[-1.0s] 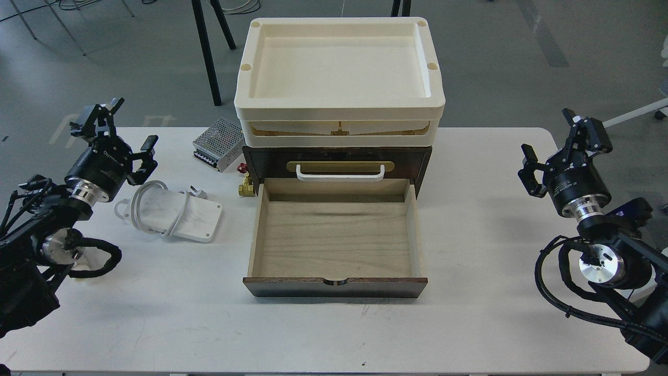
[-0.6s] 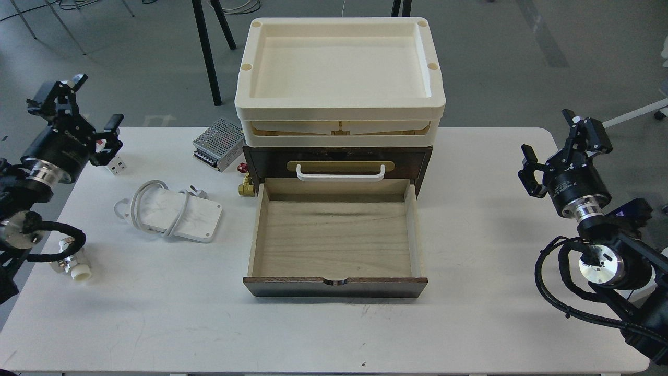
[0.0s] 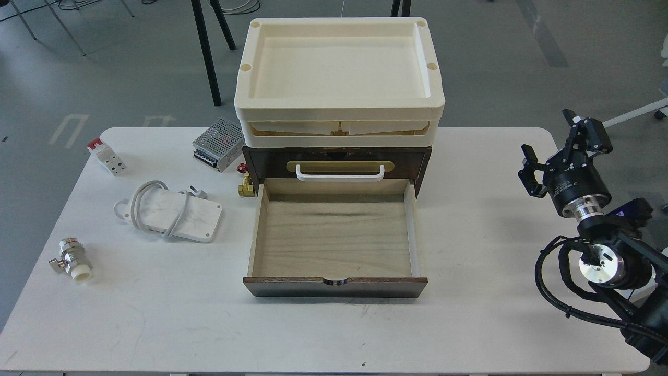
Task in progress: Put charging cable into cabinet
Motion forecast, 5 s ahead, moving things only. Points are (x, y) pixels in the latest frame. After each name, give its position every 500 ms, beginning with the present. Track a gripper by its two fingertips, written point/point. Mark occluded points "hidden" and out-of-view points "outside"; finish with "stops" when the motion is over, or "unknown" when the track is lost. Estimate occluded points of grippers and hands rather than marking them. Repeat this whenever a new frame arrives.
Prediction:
white power strip with coiled cable: (173, 213) (173, 213) (173, 213) (173, 213) (173, 213) (172, 212) (157, 204) (69, 132) (21, 47) (52, 31) (176, 108)
robot's left gripper: outside/(7, 8) (104, 43)/(69, 46) (144, 168)/(109, 154) (147, 199)/(112, 189) (157, 208)/(128, 202) (141, 213)/(140, 213) (120, 197)/(120, 197) (21, 139)/(21, 139) outside outside (250, 113)/(250, 113)

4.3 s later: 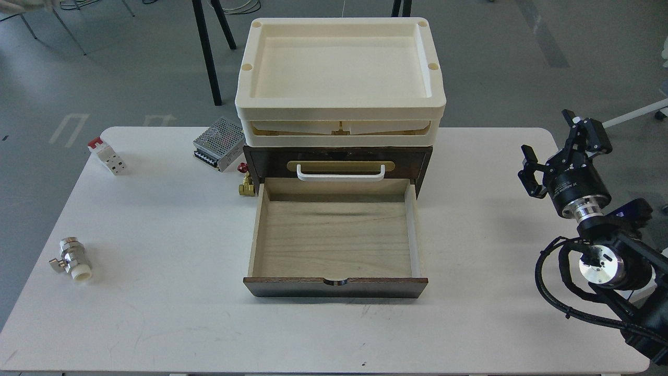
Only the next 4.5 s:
white power strip with coiled cable: (6, 2) (130, 79) (254, 157) (352, 222) (350, 226) (347, 230) (343, 239) stops
robot's left gripper: outside (209, 43)/(208, 43) (284, 175)/(283, 175) (316, 201)/(315, 201) (330, 209)/(329, 209) (323, 215)/(314, 215) (319, 215)/(301, 214) (261, 190)/(241, 190) (152, 136)/(155, 168) (151, 128)/(173, 160)

